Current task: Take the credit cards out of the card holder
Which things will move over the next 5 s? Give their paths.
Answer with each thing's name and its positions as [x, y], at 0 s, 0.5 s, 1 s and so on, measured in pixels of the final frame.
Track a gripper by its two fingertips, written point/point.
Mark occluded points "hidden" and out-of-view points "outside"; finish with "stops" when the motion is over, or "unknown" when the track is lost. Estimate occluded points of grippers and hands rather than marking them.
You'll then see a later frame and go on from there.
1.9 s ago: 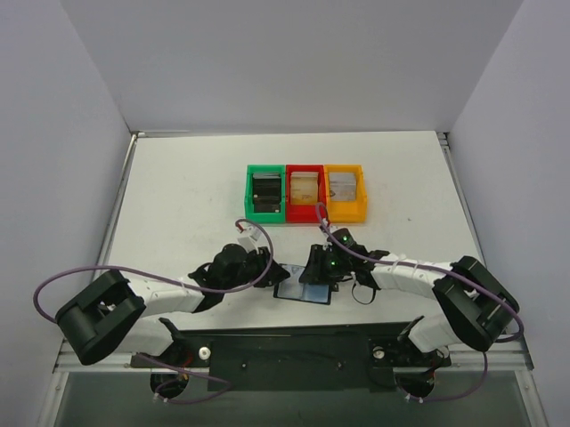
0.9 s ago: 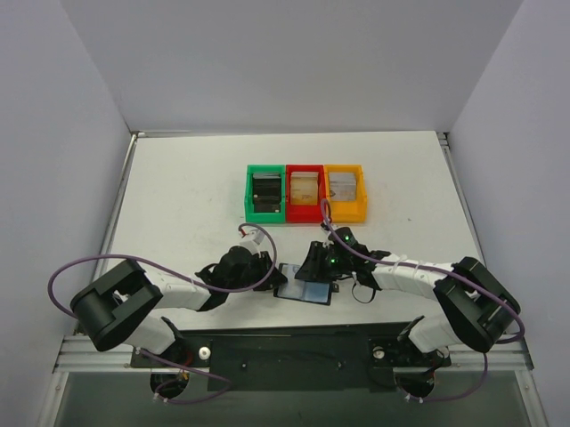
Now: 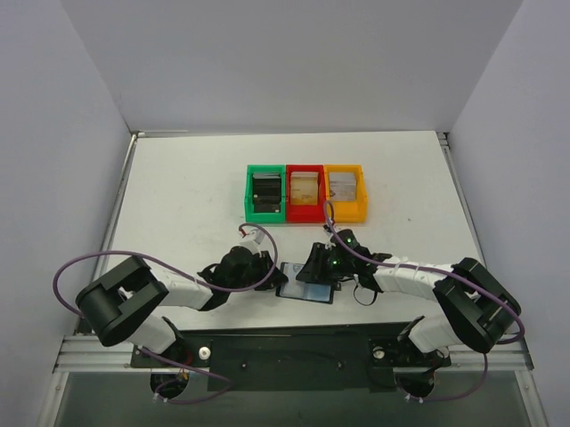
robot's left gripper: [283, 278]/[287, 278] [283, 278]/[287, 278] [283, 275]/[287, 275] [284, 279]/[288, 279] [285, 279]/[289, 279] [287, 279]/[291, 279] [290, 280]/[294, 280] [294, 278]/[297, 277] [294, 277]/[297, 277] [278, 283]/[281, 283] [272, 272]/[276, 271]
robot's right gripper: [297, 277]/[305, 279] [298, 277]/[307, 279] [297, 277]/[308, 279] [297, 277]/[308, 280] [297, 277]/[308, 280] [297, 277]/[308, 280] [298, 277]/[310, 280] [303, 279]/[314, 282] [308, 277]/[319, 281] [298, 269]/[309, 272] [298, 268]/[310, 271]

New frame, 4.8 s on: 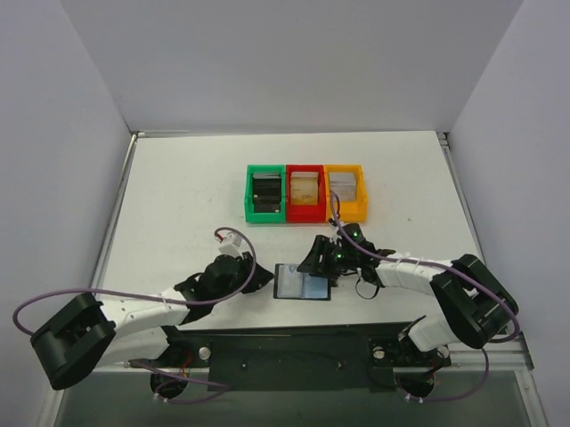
robot's left gripper: [269, 275]/[272, 274] [279, 280]/[283, 280] stops
robot's right gripper: [299, 269]/[310, 272] [297, 267]/[310, 270] [293, 271]/[306, 274] [293, 271]/[306, 275] [295, 273]/[308, 277] [294, 273]/[306, 277] [291, 272]/[302, 277] [291, 271]/[301, 276] stops

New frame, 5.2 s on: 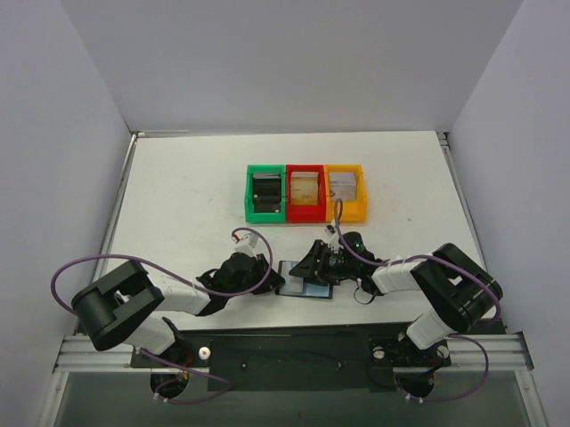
silver credit card: [294, 278] [296, 278] [297, 278] [299, 278] [301, 278] [303, 278] [307, 279] [319, 273] [325, 254] [323, 262] [317, 283]
robot's left gripper: [280, 280]/[284, 280] [281, 280]/[283, 279] [282, 280]/[282, 280] [282, 280]/[282, 280] [282, 279]/[282, 279] [282, 279]/[282, 279] [282, 279]/[282, 279] [279, 279]/[280, 279] [266, 257]/[280, 255] [278, 254]/[287, 259] [293, 261]/[292, 271]
robot's right gripper: [290, 273]/[297, 278] [292, 272]/[299, 277] [296, 274]/[302, 278] [298, 273]/[304, 276] [302, 274]/[307, 277] [305, 277]/[308, 279] [310, 279]/[311, 280] [320, 275]/[322, 276] [330, 260]/[332, 260] [319, 264]/[321, 262] [319, 286]/[320, 284]

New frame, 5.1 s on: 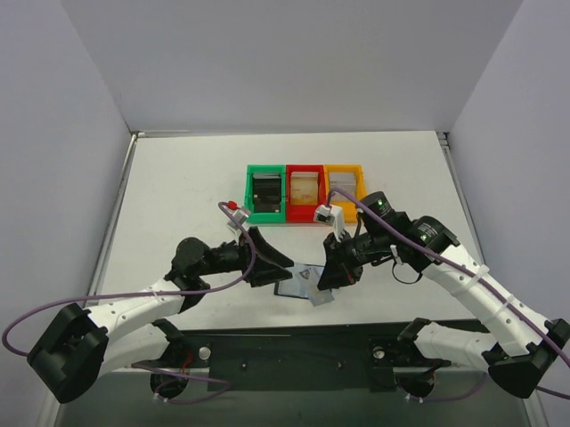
silver credit card: [316, 286] [316, 289] [315, 291] [310, 272] [305, 255] [305, 257] [305, 260] [305, 261] [305, 263] [323, 224] [341, 190]
robot's left gripper: [293, 262]/[292, 273] [306, 277]/[305, 283] [305, 282]/[305, 282] [303, 268]/[303, 268] [294, 253]/[294, 253] [293, 254]/[293, 254] [292, 257]/[292, 257] [292, 258]/[292, 258] [292, 254]/[290, 264] [252, 235]/[255, 248] [255, 243]/[261, 251]
robot's right gripper: [318, 287]/[319, 285] [317, 291]/[318, 289] [318, 292]/[319, 290] [318, 269]/[327, 262] [313, 254]/[318, 250] [309, 251]/[312, 247] [312, 255]/[314, 252] [313, 258]/[314, 257] [314, 260]/[315, 259] [326, 223]/[328, 222] [342, 194]/[344, 191]

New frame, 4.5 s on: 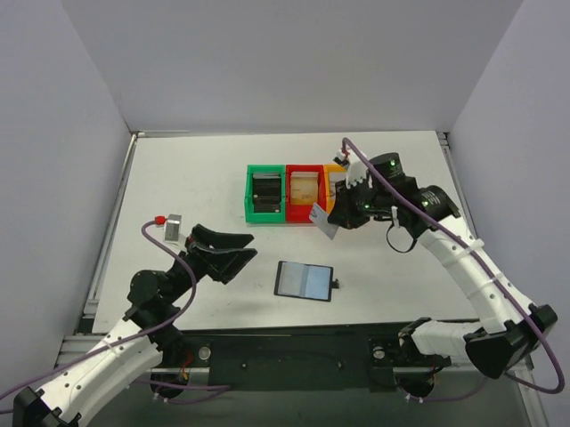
silver credit card: [324, 221] [343, 188] [345, 187] [344, 187] [344, 186] [345, 174] [303, 189] [297, 222] [296, 244] [296, 256] [296, 260]
robot's left gripper: [252, 235]/[256, 248] [256, 244]/[262, 252] [257, 251]/[264, 255] [260, 255]/[267, 259] [261, 257]/[269, 260] [261, 257]/[269, 260] [251, 240]/[259, 247] [233, 235]/[245, 242] [268, 243]/[275, 255] [273, 241]/[277, 254] [279, 248]/[280, 255]
robot's right gripper: [327, 220]/[330, 219] [345, 188]/[347, 186] [348, 186]/[350, 184] [355, 189]/[356, 187] [350, 187]/[350, 185] [348, 175]/[350, 172] [307, 189]/[309, 187] [301, 221]/[303, 220] [303, 247]/[305, 246] [306, 256]/[307, 254] [304, 258]/[305, 257]

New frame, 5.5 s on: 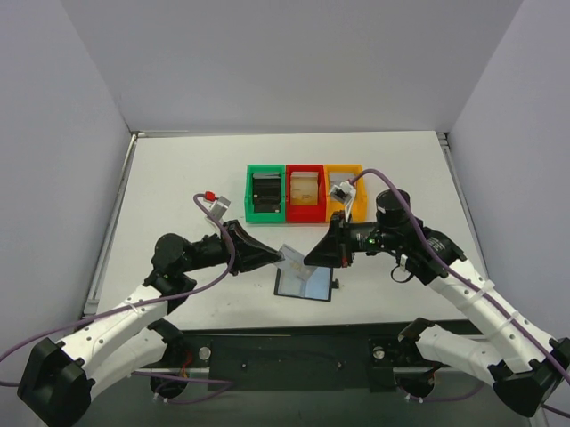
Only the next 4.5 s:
silver credit card: [296, 262] [297, 267] [299, 268] [302, 271] [304, 266] [305, 258] [318, 233] [332, 207] [346, 182] [347, 188]
robot's left gripper: [281, 255]/[281, 255] [281, 260]/[281, 260] [282, 260]/[282, 260] [286, 262]/[286, 262] [287, 262]/[287, 262] [275, 245]/[279, 262] [256, 241]/[265, 254] [261, 252]/[268, 260] stops
robot's right gripper: [304, 261]/[305, 259] [298, 252]/[302, 246] [297, 262]/[300, 256] [296, 263]/[298, 258] [296, 260]/[297, 257] [299, 249]/[300, 247] [314, 208]/[316, 205] [339, 187]/[340, 184] [342, 177]/[342, 174] [344, 184]/[344, 182]

